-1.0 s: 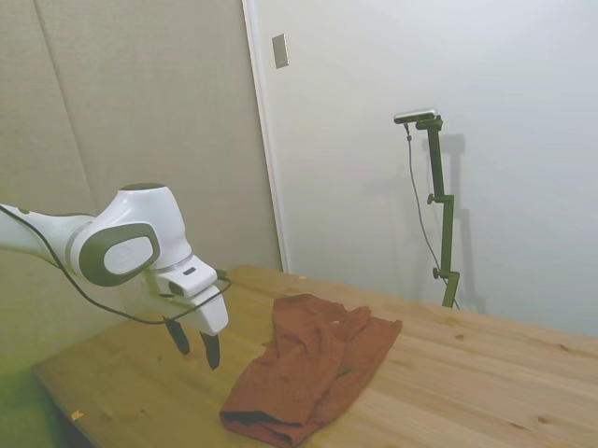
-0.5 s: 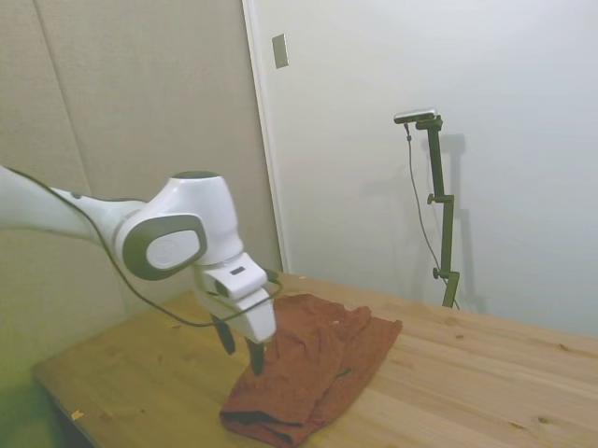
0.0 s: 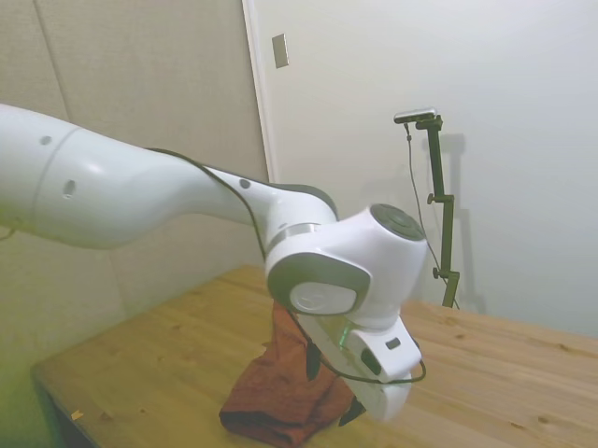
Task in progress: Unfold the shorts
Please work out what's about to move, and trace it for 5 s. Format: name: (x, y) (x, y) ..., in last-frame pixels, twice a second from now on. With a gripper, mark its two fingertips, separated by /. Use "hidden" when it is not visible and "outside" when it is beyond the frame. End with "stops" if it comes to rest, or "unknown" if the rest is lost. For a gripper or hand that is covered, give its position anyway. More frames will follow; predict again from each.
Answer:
rust-red shorts: (309, 366) (309, 366) (309, 366) (309, 366) (307, 365) (306, 365) (305, 363) (296, 359) (292, 361) (288, 365) (288, 366)
gripper: (343, 423)/(314, 381) (325, 406)/(299, 366) (320, 414)/(295, 374) (313, 412)/(288, 373) (309, 407)/(290, 378) (305, 398)/(296, 384) (291, 354)/(291, 353) (245, 314)/(245, 314) (203, 323)/(203, 323) (186, 325)/(177, 320) (319, 321)/(298, 301)

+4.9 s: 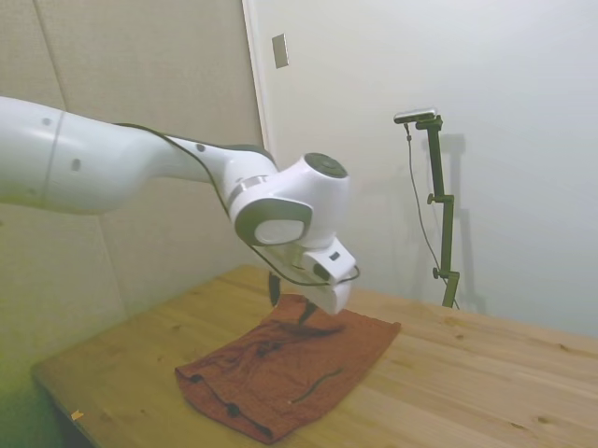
rust-red shorts: (288, 366) (288, 366) (288, 366) (288, 366) (287, 365) (287, 365) (287, 364) (288, 350) (282, 337) stops
gripper: (299, 322)/(279, 306) (343, 331)/(324, 301) (337, 339)/(321, 309) (326, 332)/(310, 305) (322, 325)/(311, 305) (321, 317)/(315, 308) (314, 305)/(314, 305) (279, 276)/(279, 276) (262, 274)/(261, 273) (268, 248)/(259, 240) (311, 252)/(289, 240)

